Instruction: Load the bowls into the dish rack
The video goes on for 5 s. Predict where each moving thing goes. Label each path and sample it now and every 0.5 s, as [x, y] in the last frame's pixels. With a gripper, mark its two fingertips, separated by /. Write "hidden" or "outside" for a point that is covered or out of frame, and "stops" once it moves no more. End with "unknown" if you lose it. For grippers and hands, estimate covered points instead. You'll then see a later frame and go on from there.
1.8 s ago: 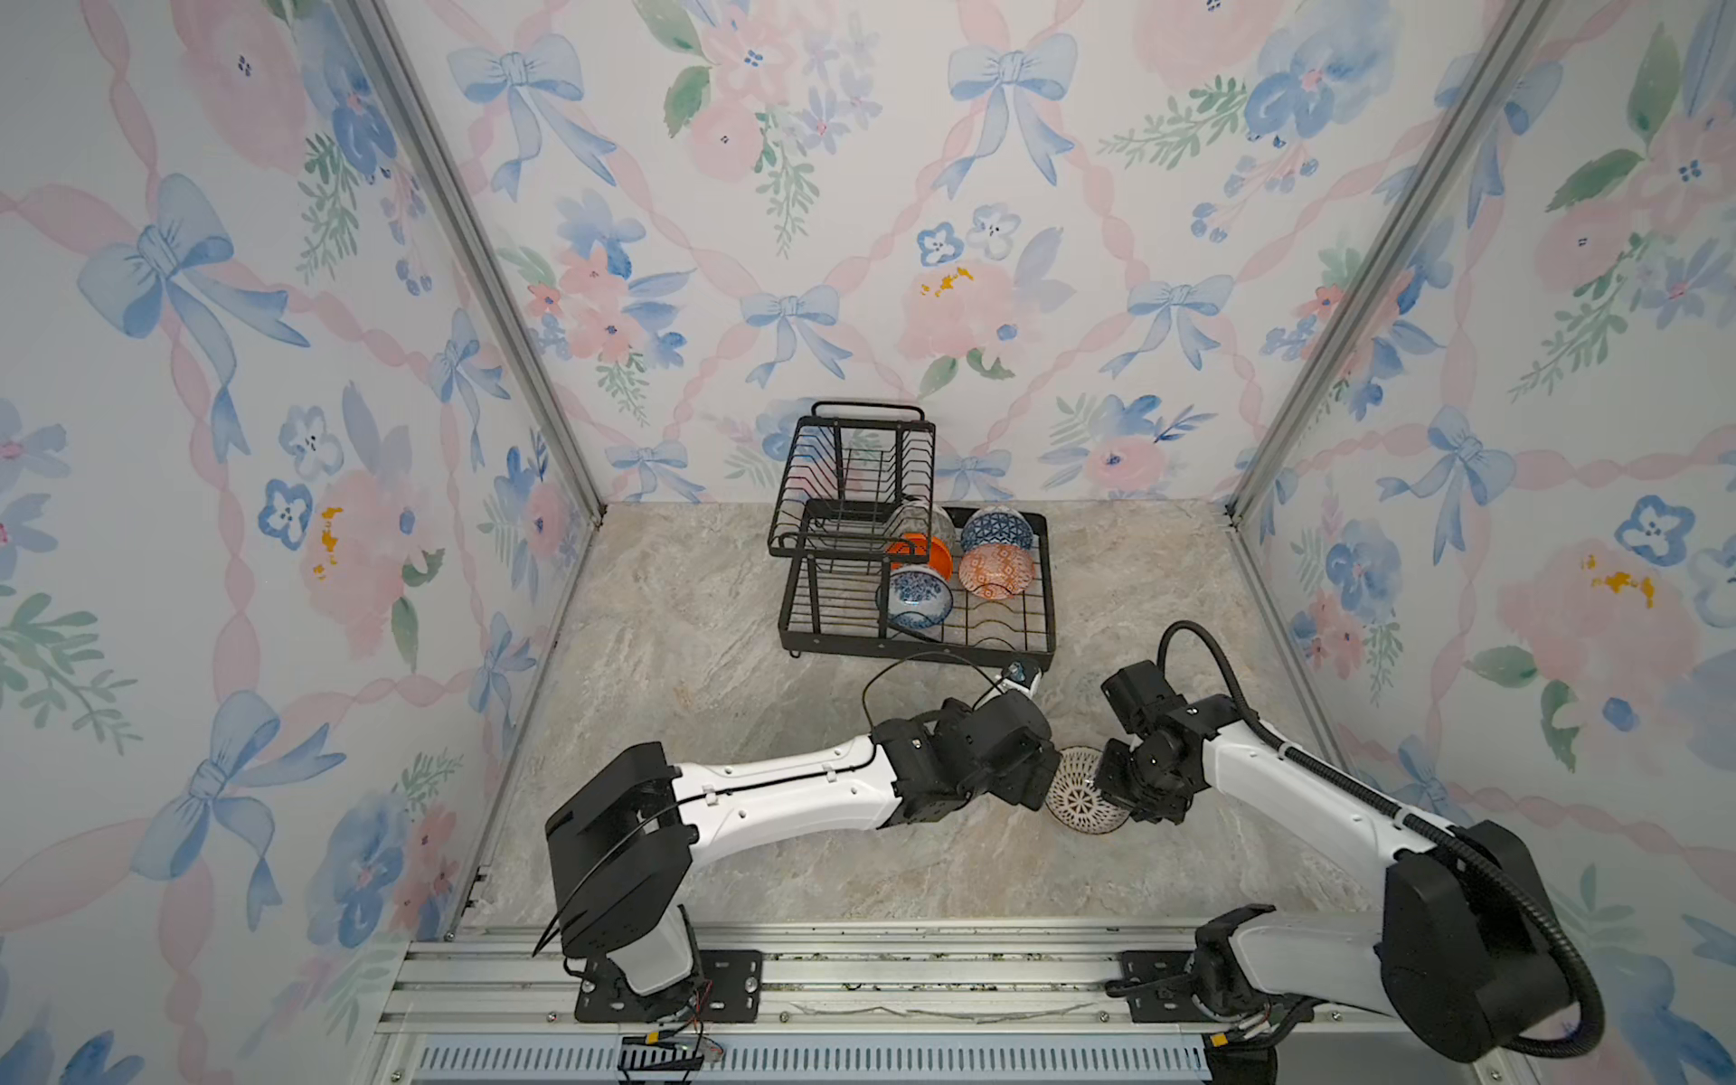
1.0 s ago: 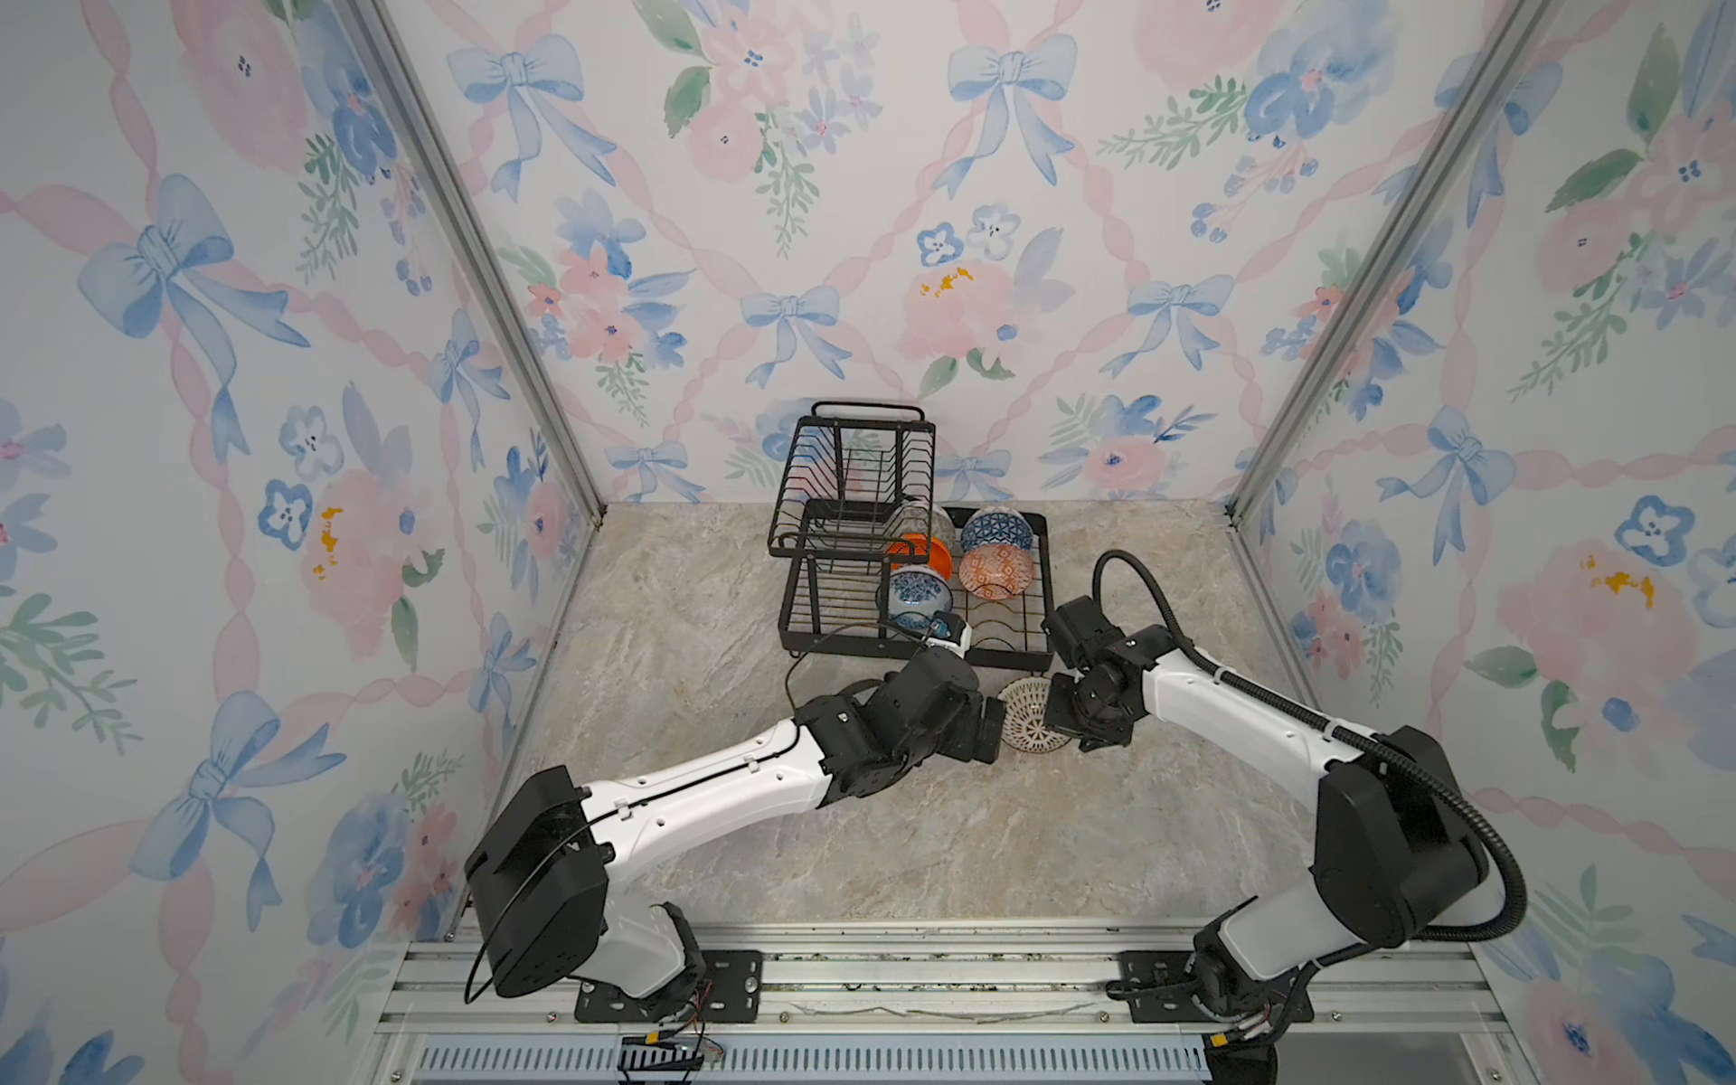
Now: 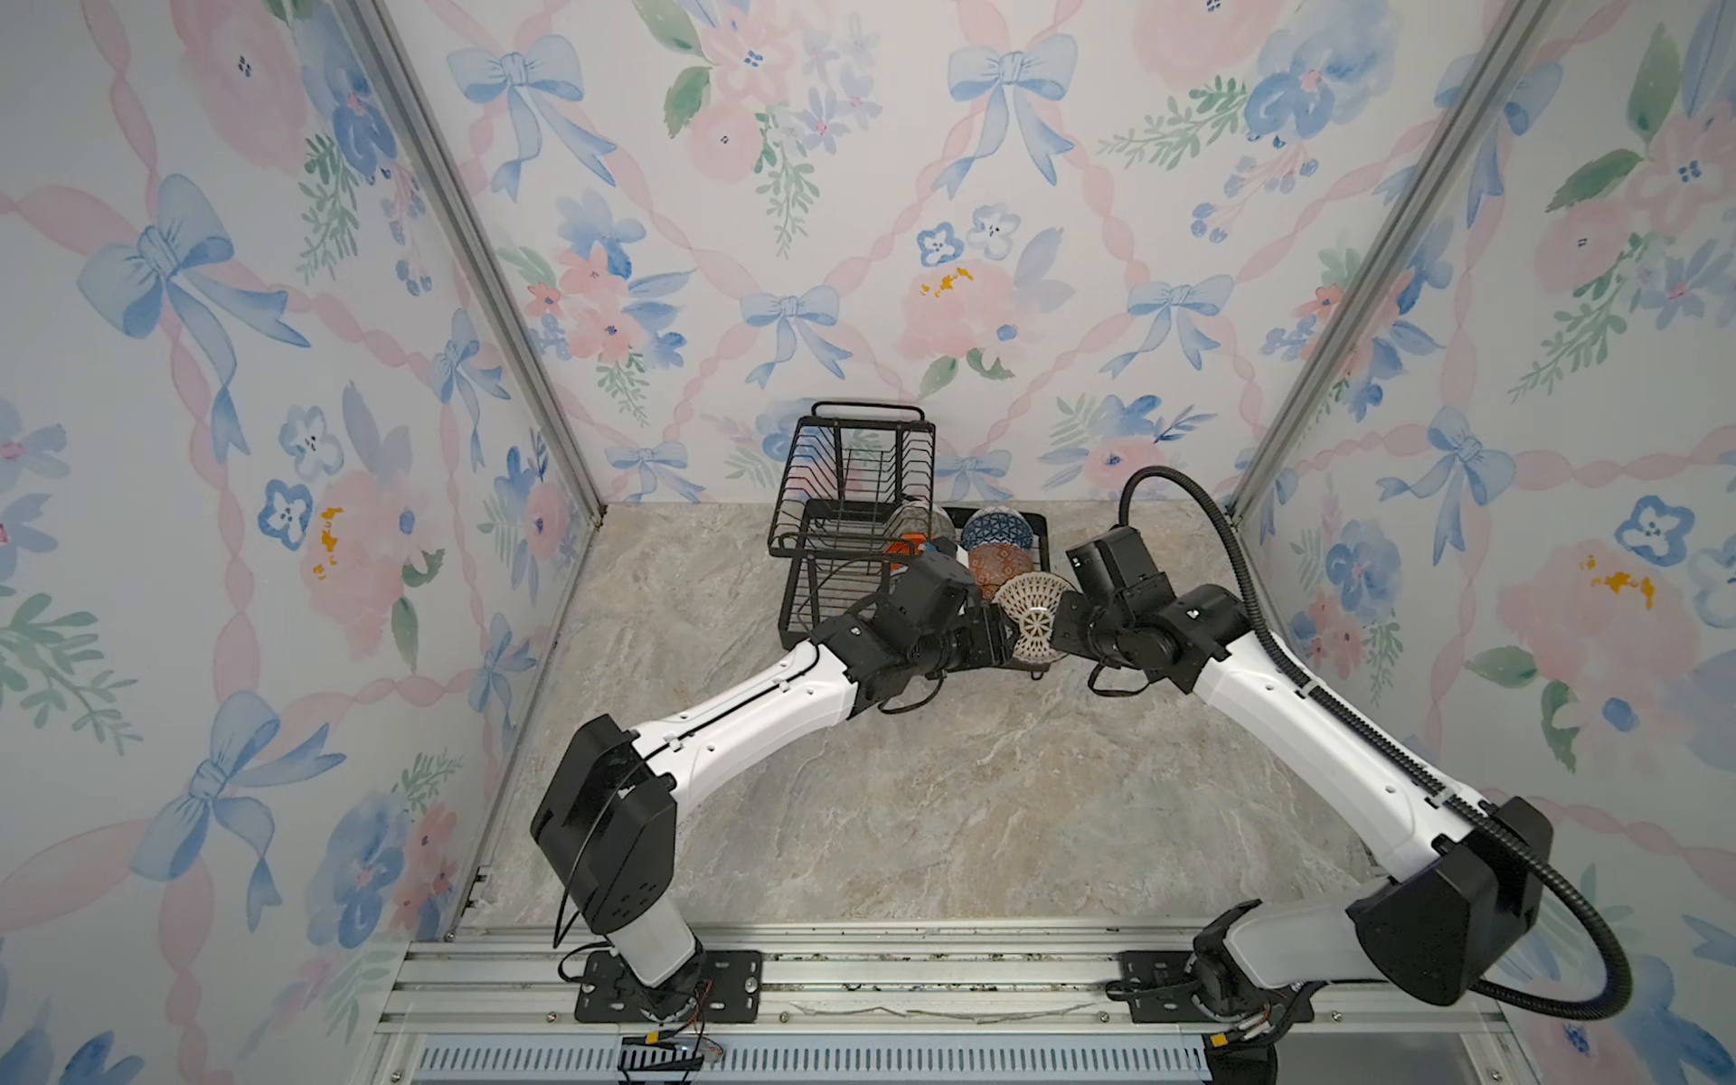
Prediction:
white bowl with brown pattern: [1031, 616] [1026, 611] [1023, 610] [1009, 584] [991, 552] [979, 526] [970, 508] [966, 513] [962, 519] [972, 530] [993, 545]
robot's left gripper: [975, 640]/[1018, 632] [994, 637]/[1012, 633] [993, 627]/[997, 626] [986, 628]/[988, 627] [955, 568]/[958, 566] [933, 512]/[936, 511] [938, 523]/[941, 522] [930, 524]/[933, 523] [920, 537]/[932, 532] [896, 554]/[960, 533] [857, 588]/[927, 567]
robot's right gripper: [1070, 625]/[1075, 626] [1066, 618]/[1071, 619] [1060, 618]/[1066, 619] [1043, 587]/[1075, 596] [1042, 493]/[1101, 538] [998, 439]/[1023, 510] [967, 433]/[976, 486] [958, 458]/[959, 464] [954, 470]/[954, 476] [965, 471]/[966, 476] [985, 500]/[987, 504]

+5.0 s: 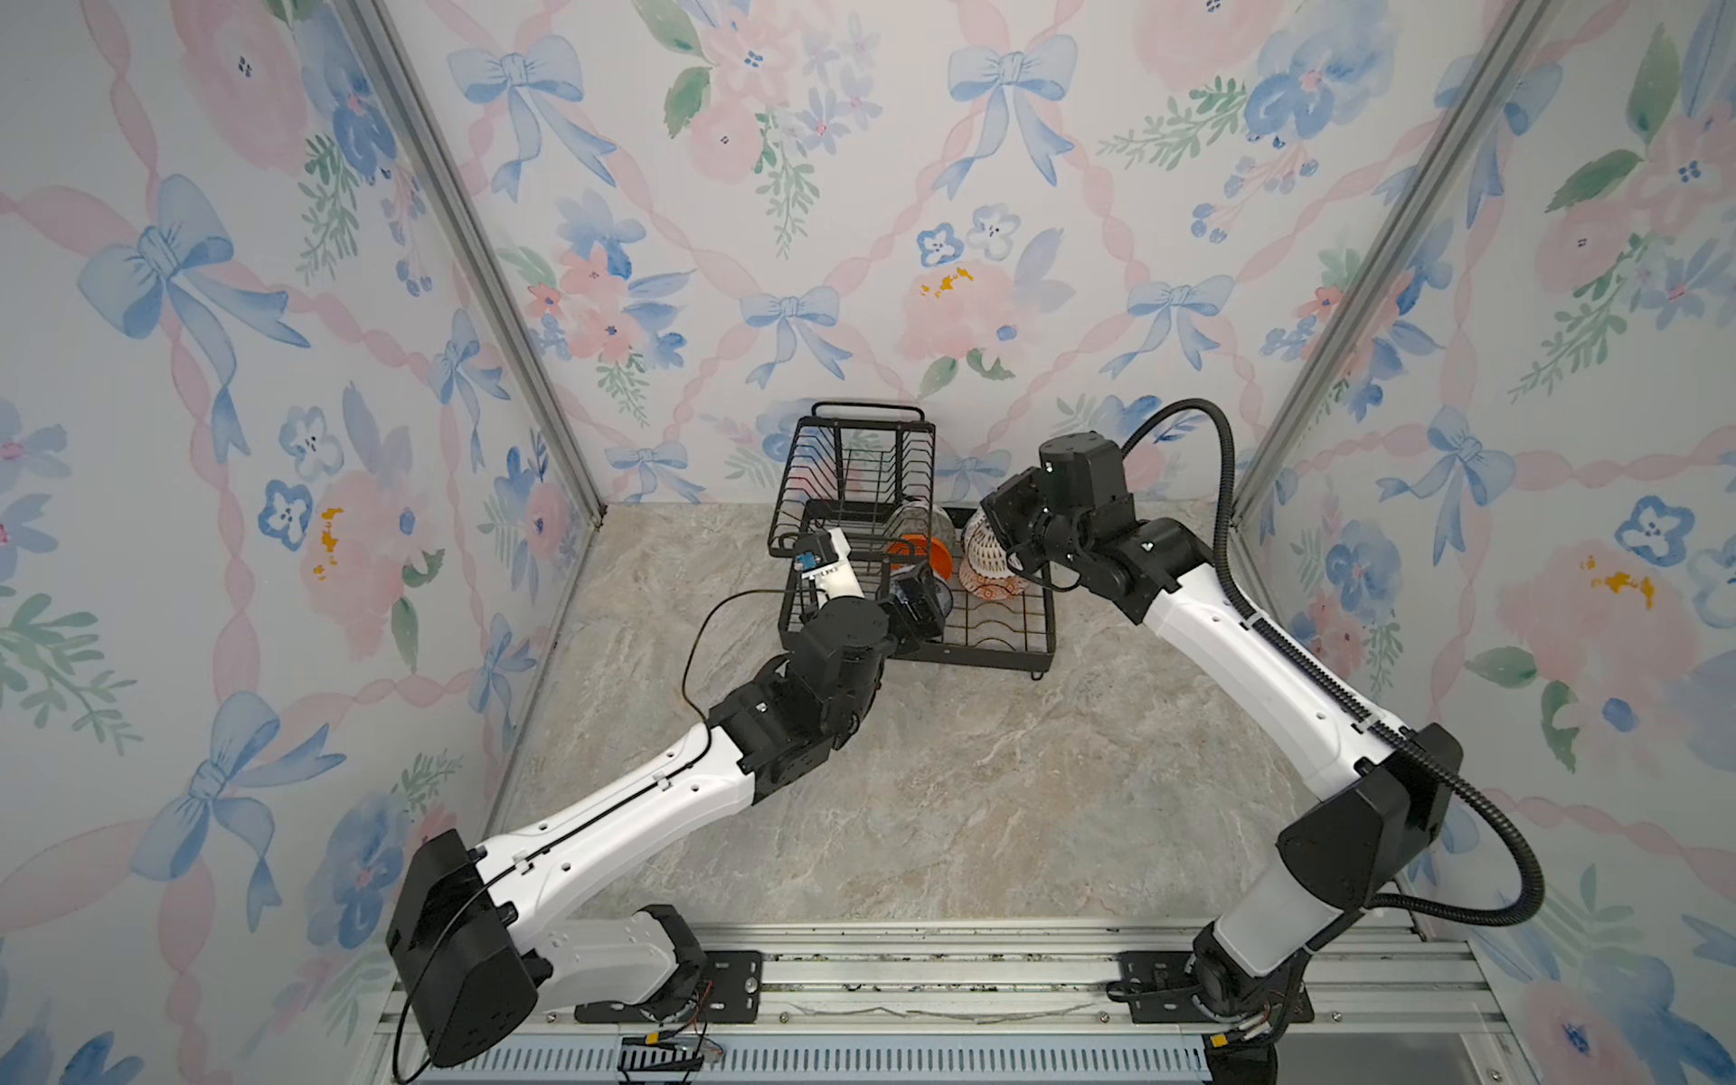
white bowl with brown pattern: [993, 545] [1004, 575] [1004, 583] [1000, 587] [996, 589] [993, 589] [993, 590] [992, 592] stops
robot's left gripper: [857, 588]/[927, 567] [827, 613]/[899, 597] stops
robot's right gripper: [985, 500]/[987, 504] [980, 557]/[982, 560] [977, 562]/[980, 565] [969, 568]/[971, 571] [974, 574]/[976, 577] [969, 564]/[971, 567] [973, 564]/[974, 567] [970, 574]/[973, 576] [971, 579]/[973, 582] [971, 583]/[973, 586] [960, 606]/[966, 614]

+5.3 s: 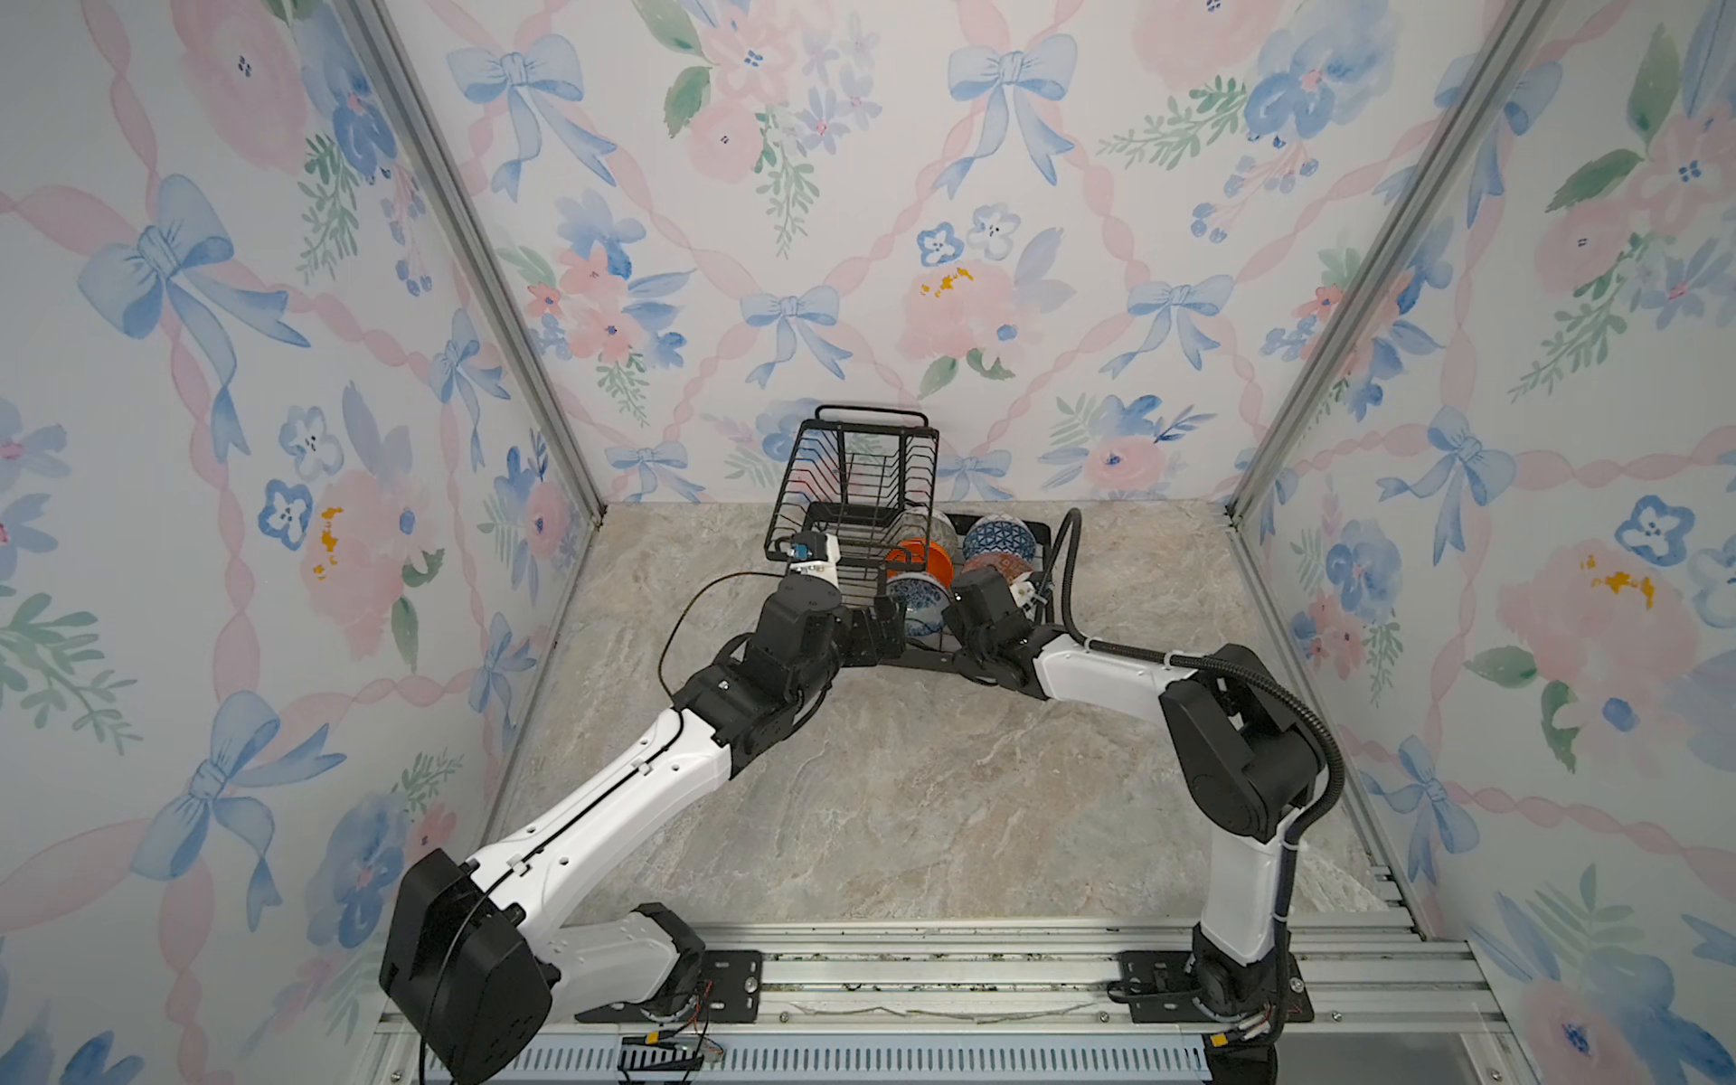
robot's left gripper: [834, 607]/[902, 602] [832, 608]/[901, 602] [832, 608]/[901, 602] [832, 608]/[901, 602] [832, 608]/[901, 602] [833, 609]/[901, 602] [821, 618]/[890, 610] [745, 615]/[820, 610] [636, 667]/[711, 651] [635, 690]/[705, 674] [651, 671]/[720, 659]
robot's right gripper: [958, 609]/[964, 617] [957, 612]/[964, 623] [959, 604]/[969, 619] [967, 593]/[981, 614] [983, 577]/[1002, 602] [988, 568]/[1014, 599] [983, 543]/[1026, 586] [1055, 544]/[1110, 581] [1170, 599]/[1242, 634] [1176, 629]/[1246, 656] [1174, 639]/[1244, 662]

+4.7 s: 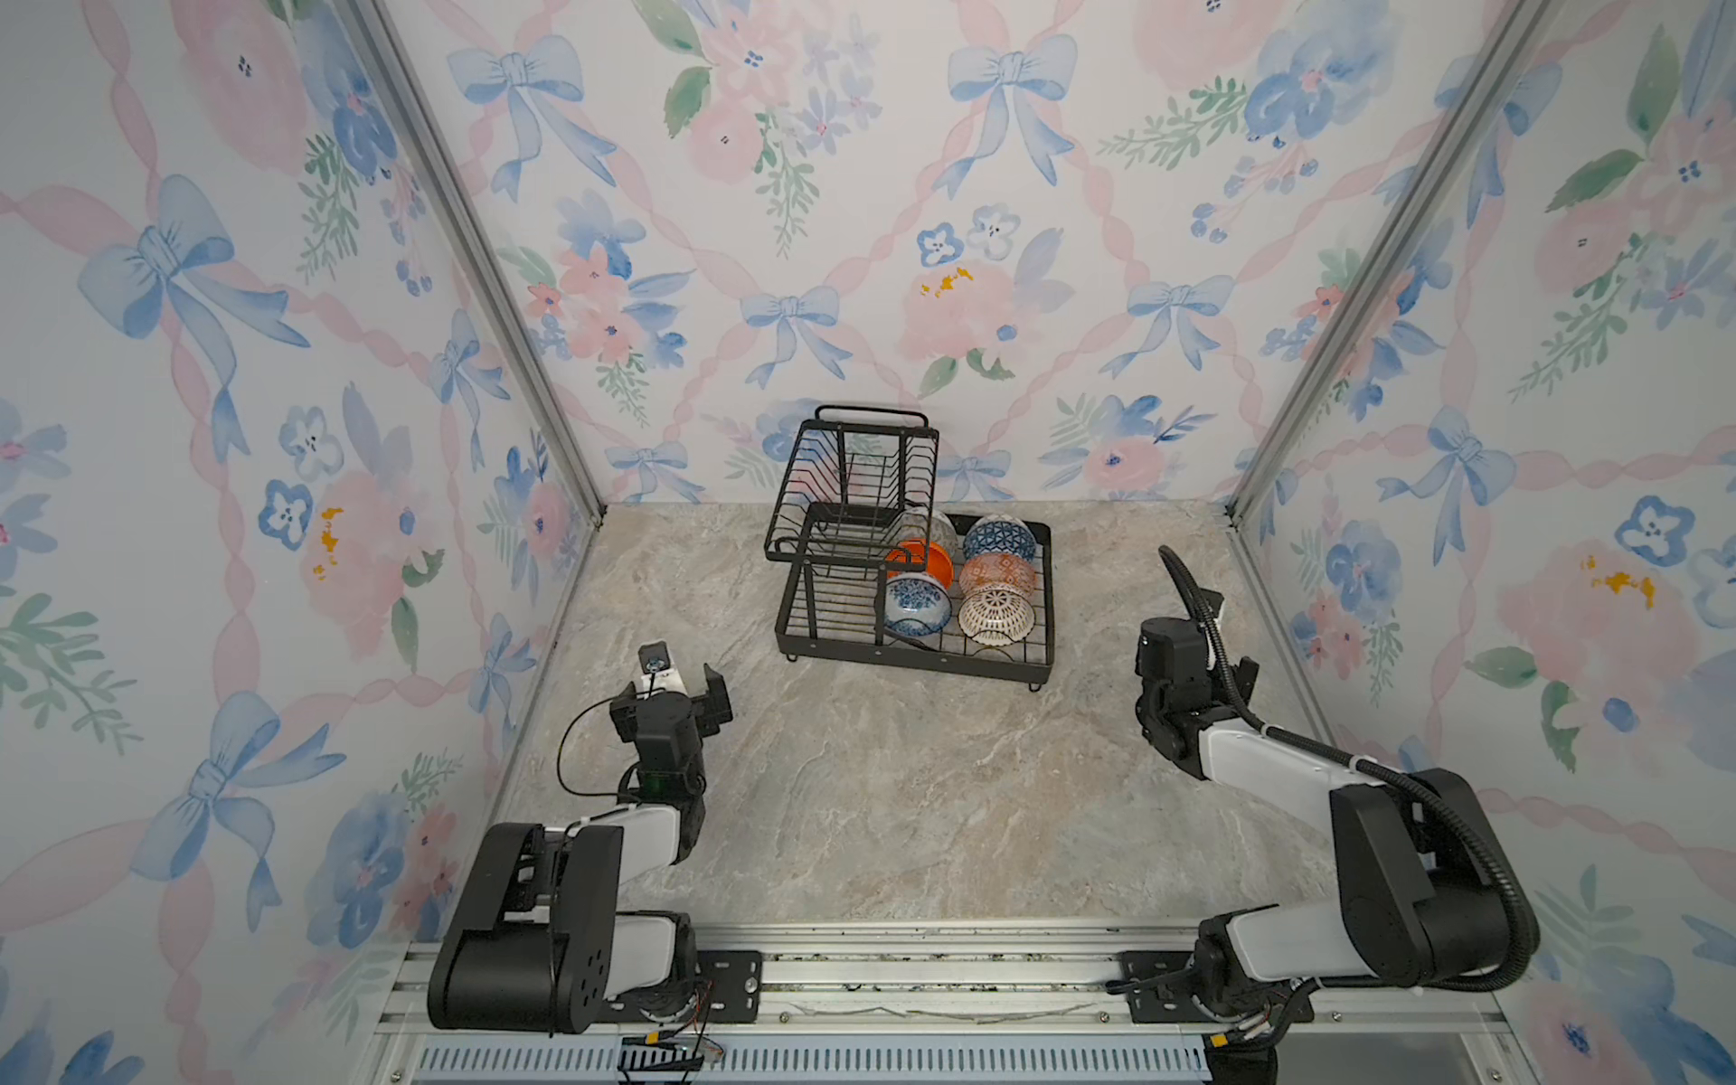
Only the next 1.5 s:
robot's right gripper: [1173, 639]/[1243, 660] [1165, 648]/[1235, 668] [1153, 647]/[1223, 663] [1126, 672]/[1194, 679]

